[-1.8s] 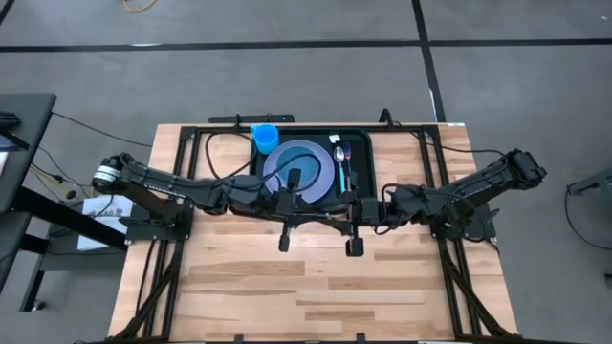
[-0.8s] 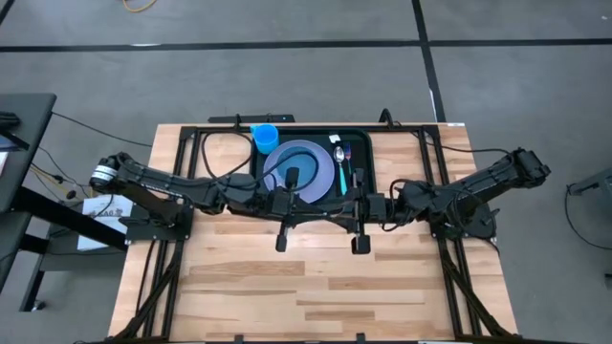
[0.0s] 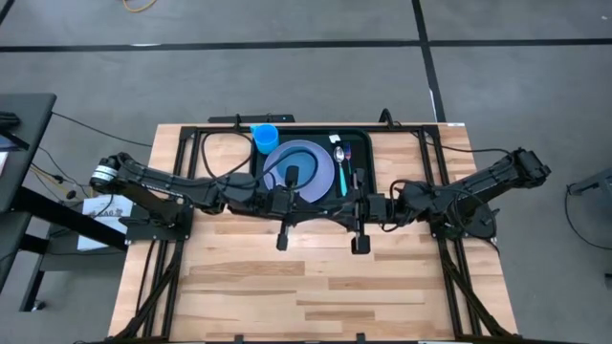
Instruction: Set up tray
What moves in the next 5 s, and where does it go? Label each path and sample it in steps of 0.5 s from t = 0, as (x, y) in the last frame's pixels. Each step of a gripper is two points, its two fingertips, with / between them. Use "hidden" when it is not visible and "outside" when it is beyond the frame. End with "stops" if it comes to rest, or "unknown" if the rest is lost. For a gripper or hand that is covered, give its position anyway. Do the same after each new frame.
knife with teal handle: (321, 212) (321, 211) (318, 203) (335, 177) (352, 152) (361, 156) (360, 164) stops
robot's left gripper: (327, 216)/(327, 217) (327, 213)/(327, 217) (319, 205)/(318, 218) (282, 174)/(284, 188) (278, 176)/(281, 190) (278, 181)/(280, 195) stops
robot's right gripper: (320, 211)/(320, 202) (320, 206)/(320, 204) (319, 198)/(319, 196) (336, 134)/(336, 134) (348, 132)/(349, 132) (356, 154)/(356, 154) (356, 161)/(356, 161) stops

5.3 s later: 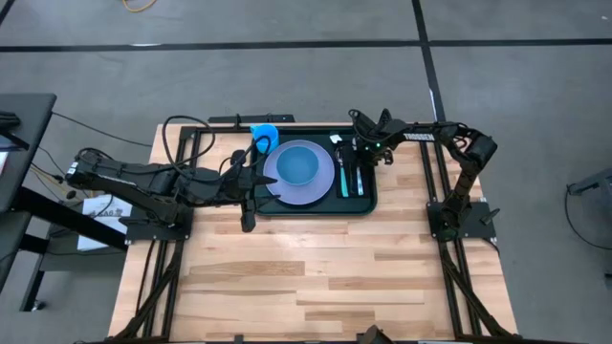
robot's left gripper: (278, 181)/(281, 195) (276, 182)/(278, 196) (251, 181)/(253, 194) (251, 205)/(251, 217) (229, 195)/(228, 206) (237, 197)/(237, 208) stops
robot's right gripper: (356, 166)/(359, 166) (353, 162)/(358, 162) (356, 148)/(360, 145) (358, 183)/(356, 175) (386, 201)/(383, 193) (387, 218)/(384, 210) (388, 229)/(384, 222) stops

